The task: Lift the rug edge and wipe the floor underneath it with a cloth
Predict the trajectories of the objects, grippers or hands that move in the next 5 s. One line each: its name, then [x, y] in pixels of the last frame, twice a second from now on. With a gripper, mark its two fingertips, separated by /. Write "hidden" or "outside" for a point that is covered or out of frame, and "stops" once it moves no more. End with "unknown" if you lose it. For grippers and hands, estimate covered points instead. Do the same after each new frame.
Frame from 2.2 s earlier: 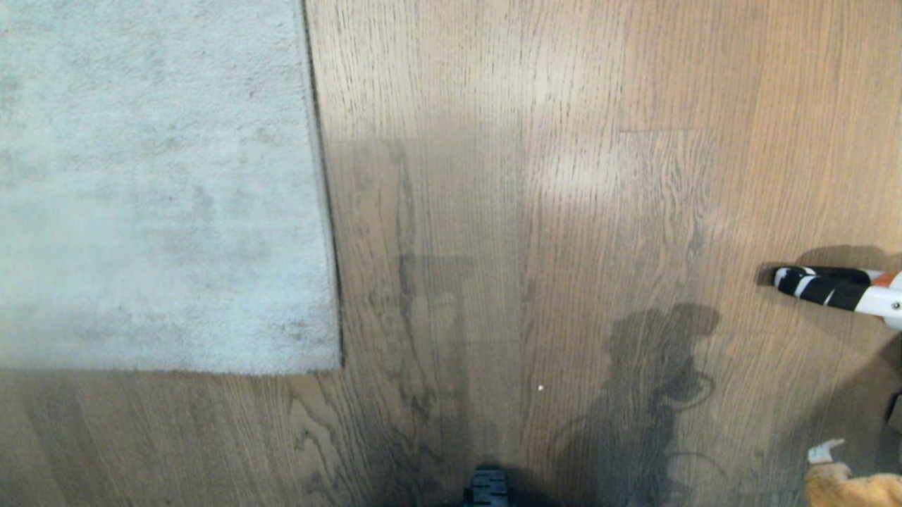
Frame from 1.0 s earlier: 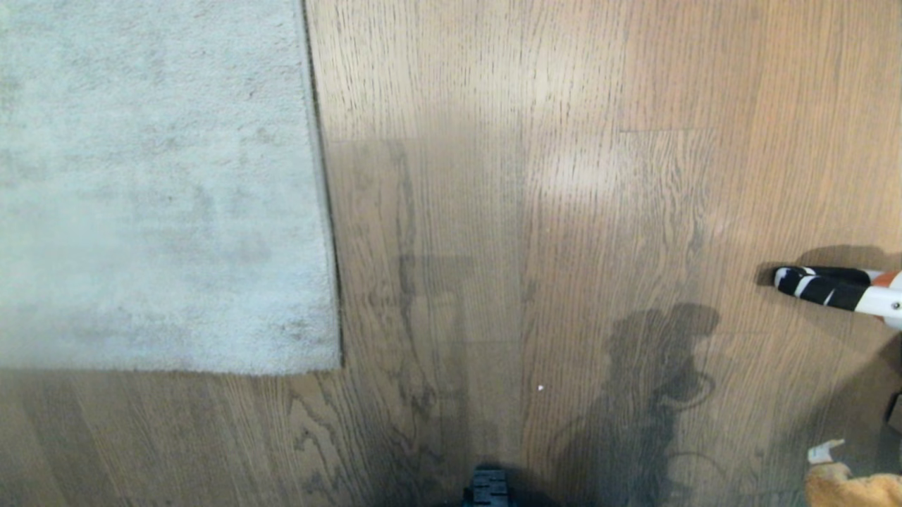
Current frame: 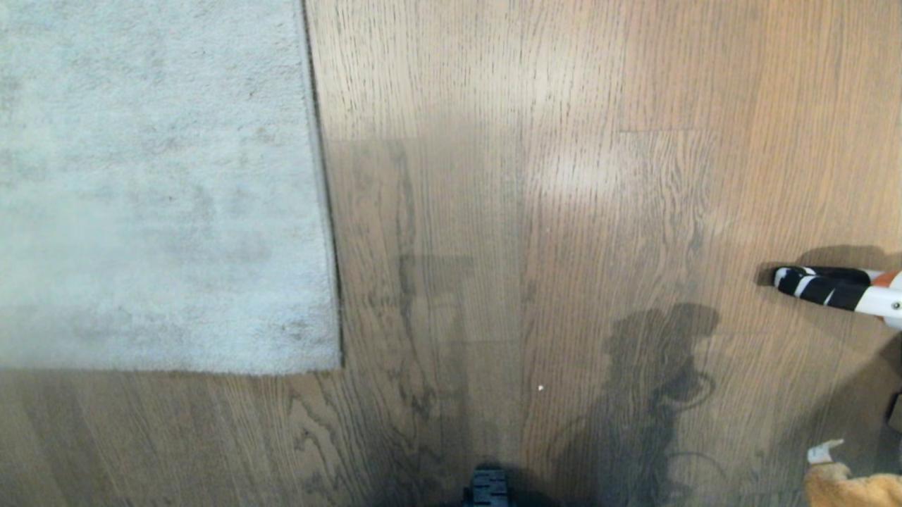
robot's left gripper: outside outside outside outside outside [159, 480]/[161, 480] [212, 413]/[238, 413] [234, 389]/[287, 387] [262, 369]/[324, 364] [281, 352]/[346, 350] [278, 342]/[347, 343]

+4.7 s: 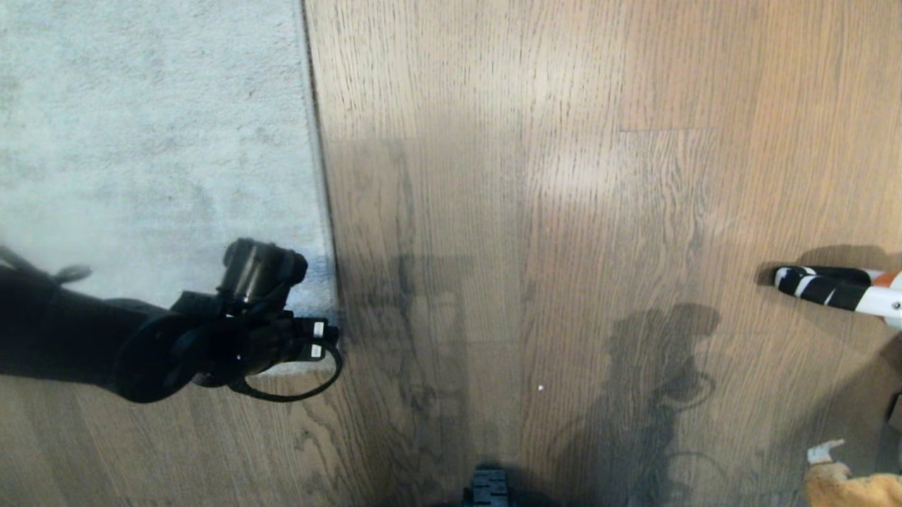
robot's left gripper: [279, 348]/[346, 347] [277, 339]/[347, 342] [284, 336]/[352, 340] [279, 331]/[346, 339] [266, 328]/[334, 340] [262, 326]/[330, 339] [250, 319]/[321, 331] [237, 309]/[310, 321] [229, 295]/[304, 307] [222, 277]/[296, 289] [225, 260]/[300, 271]

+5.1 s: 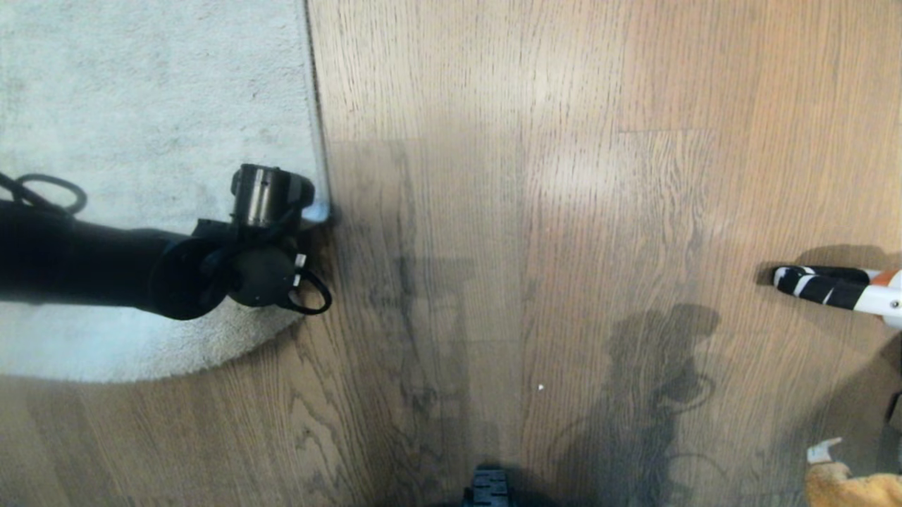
robot's left gripper: [227, 258]/[302, 269] [247, 254]/[321, 266] [261, 289]/[333, 304] [274, 320]/[342, 342] [267, 329]/[334, 352] [255, 330]/[323, 353] [268, 332]/[335, 357] [255, 345]/[322, 371] [256, 349]/[322, 375] [256, 344]/[319, 372] [257, 328]/[318, 357]

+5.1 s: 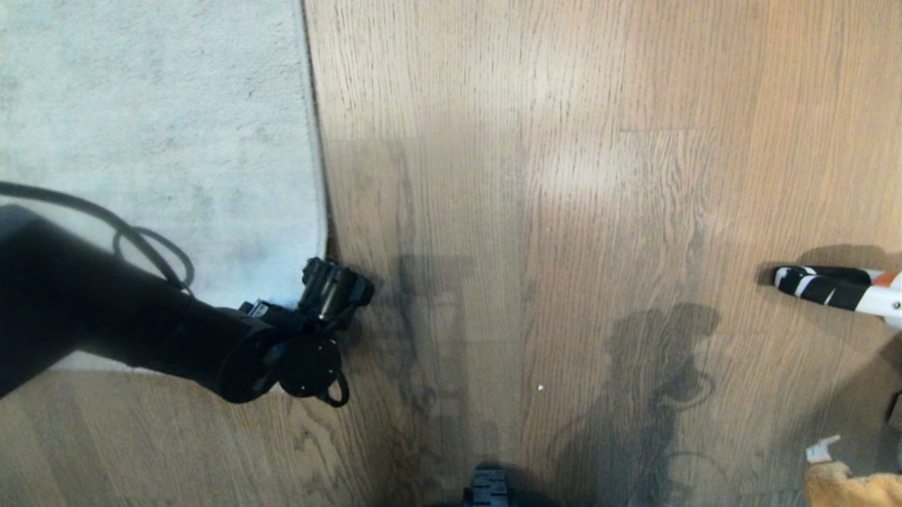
light gray rug: [162, 190] [163, 191] [163, 191] [163, 190] [158, 187] [150, 173] [142, 162] [137, 160] stops
robot's left gripper: [258, 324]/[319, 353] [260, 316]/[322, 344] [277, 323]/[307, 336] [286, 321]/[293, 323] [272, 315]/[279, 317] [222, 291]/[231, 294] [174, 286]/[183, 288] [144, 281]/[155, 284] [119, 277]/[131, 279] [110, 282]/[122, 283] [108, 286]/[120, 288]

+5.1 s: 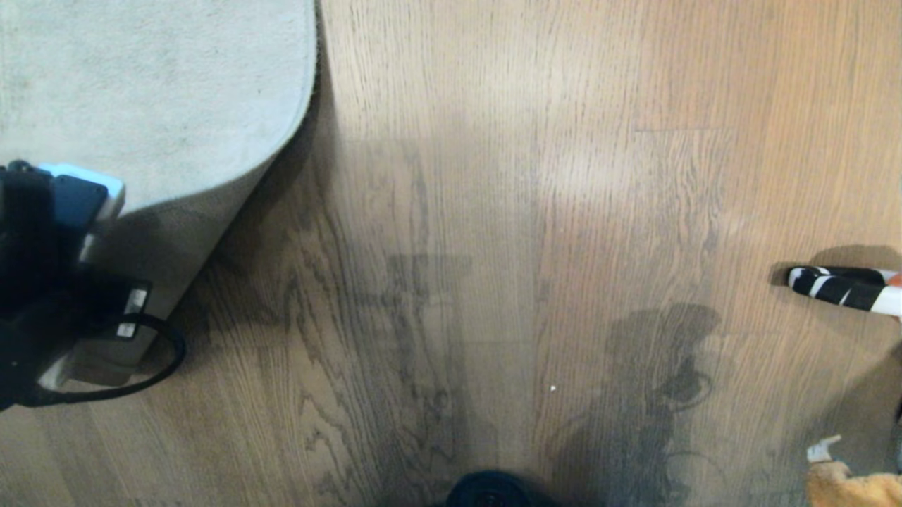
light gray rug: [133, 165] [143, 170] [152, 178] [157, 178] [162, 176] [171, 173] [180, 169] [166, 172] stops
orange cloth: [885, 501] [885, 501] [885, 501] [885, 501] [885, 501] [885, 501] [885, 501] [884, 501] [884, 500] [879, 491] [853, 438]
robot's left gripper: [109, 288]/[121, 290] [110, 293]/[122, 295] [109, 291]/[122, 292] [107, 288]/[119, 290] [139, 267]/[150, 270] [186, 235]/[195, 237] [198, 216]/[206, 219] [157, 208]/[166, 210] [120, 203]/[129, 205] stops

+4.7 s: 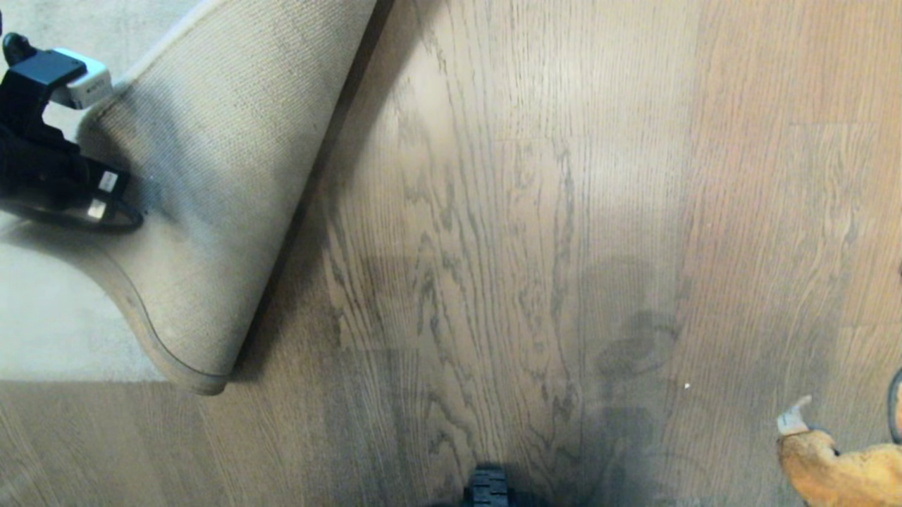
orange cloth: [875, 486] [825, 397] [665, 315] [454, 213] [373, 165] [343, 158] [355, 194] [373, 187] [392, 159] stops
robot's left gripper: [118, 203]/[128, 206] [119, 205]/[129, 208] [123, 208]/[133, 210] [124, 211]/[134, 214] [125, 222]/[134, 224] [125, 224]/[134, 227] [124, 224]/[134, 227] [124, 224]/[133, 227] [126, 228]/[135, 231] stops
robot's right gripper: outside [879, 403]/[881, 395] [693, 327]/[693, 318] [467, 225]/[472, 219] [379, 174]/[387, 170] [347, 176]/[354, 174] [352, 214]/[359, 211] [374, 198]/[380, 196] [408, 165]/[414, 164] [459, 128]/[464, 127] [464, 121]/[469, 120]

